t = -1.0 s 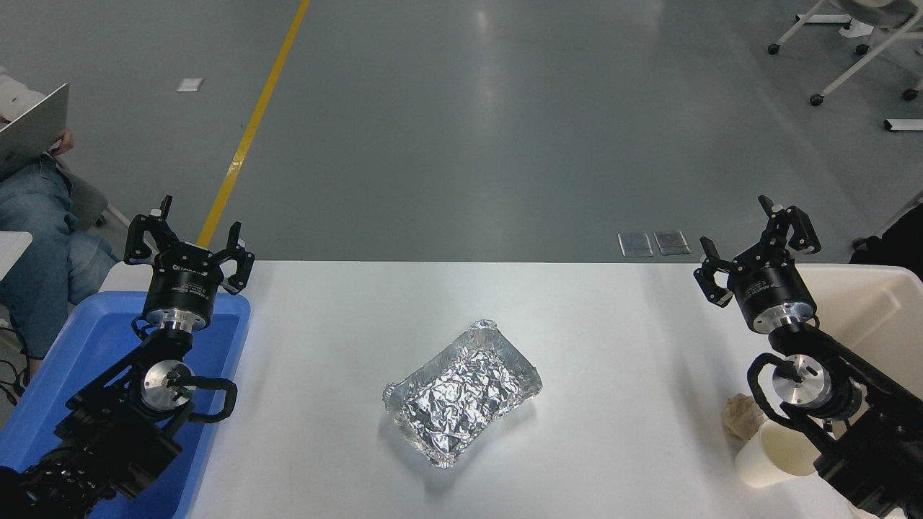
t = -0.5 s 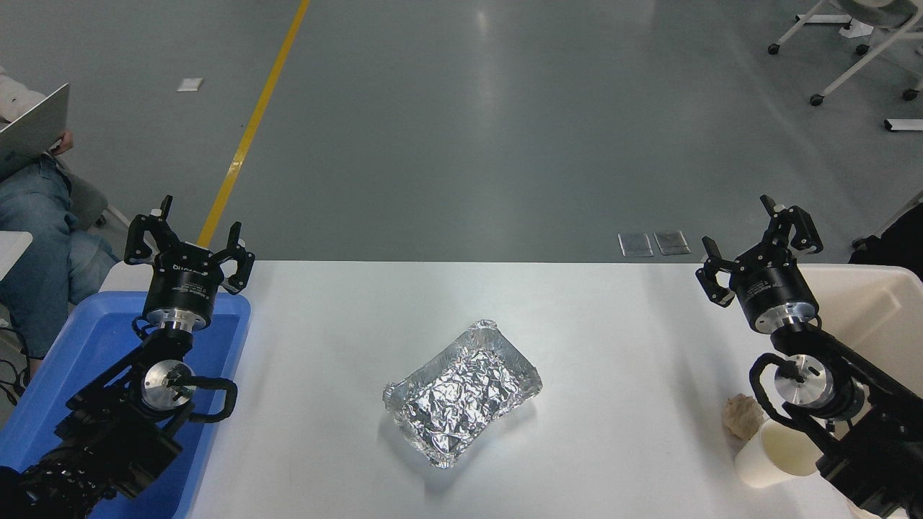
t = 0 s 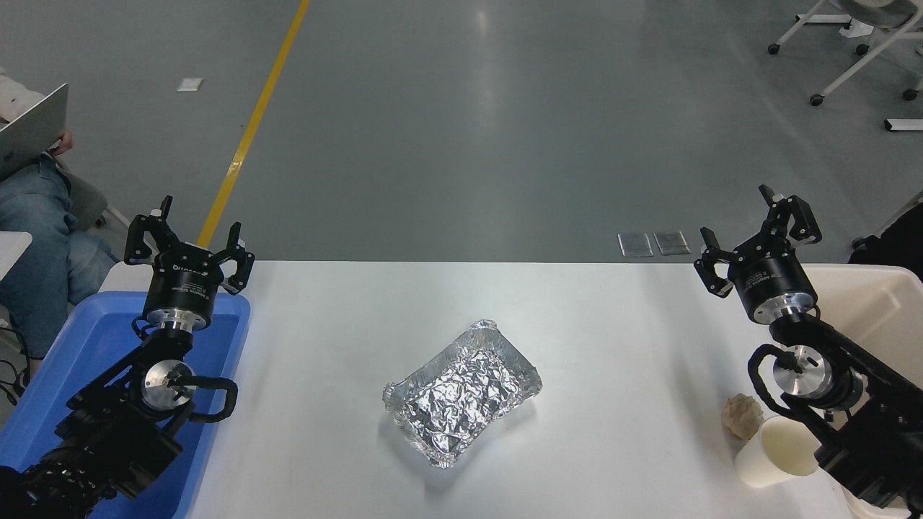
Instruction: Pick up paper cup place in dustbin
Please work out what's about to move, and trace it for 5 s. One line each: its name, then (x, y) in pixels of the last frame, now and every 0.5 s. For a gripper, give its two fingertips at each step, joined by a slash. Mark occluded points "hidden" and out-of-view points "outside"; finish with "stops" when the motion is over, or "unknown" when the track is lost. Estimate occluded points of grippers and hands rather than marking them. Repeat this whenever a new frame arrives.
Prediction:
white paper cup: (777, 453) (777, 453) (777, 453) (777, 453) (777, 453) (777, 453) (777, 453) (777, 453) (779, 453) (788, 440) (793, 401)
robot's right gripper: (757, 189)/(704, 228) (743, 166)/(696, 210) (687, 147)/(687, 201) (672, 187)/(719, 221) (718, 283)/(786, 294) (787, 373)/(866, 381) (803, 428)/(883, 441) (795, 441)/(866, 457) (814, 463)/(835, 468) (808, 456)/(808, 456) (825, 421)/(825, 421)

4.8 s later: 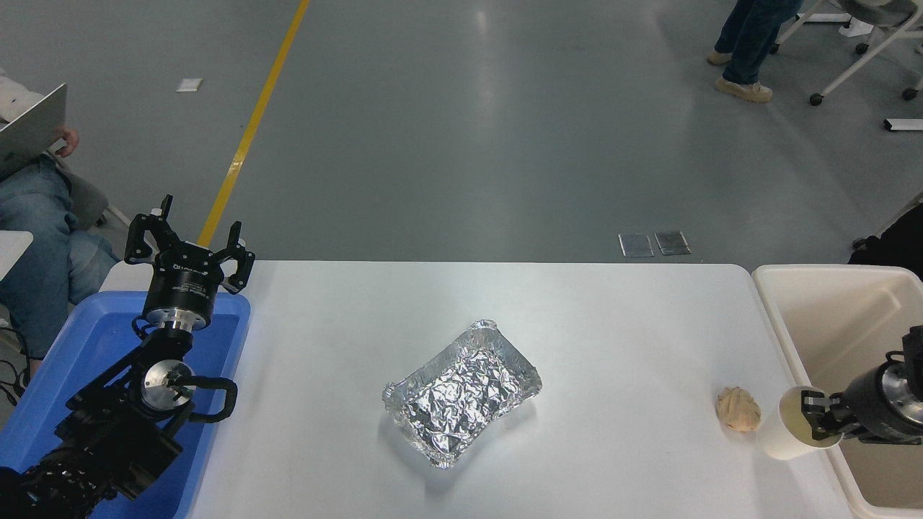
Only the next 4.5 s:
white paper cup: (798, 424) (786, 370) (741, 249) (809, 187) (851, 150) (917, 297) (887, 358) hidden hidden hidden
robot's right gripper: (822, 435)/(822, 435) (809, 385)/(809, 385) (759, 262)/(759, 262) (797, 185)/(797, 185) (921, 189)/(921, 189) outside (903, 381)/(903, 381) (875, 374)/(901, 432) (828, 270)/(860, 320) (690, 167)/(739, 201)

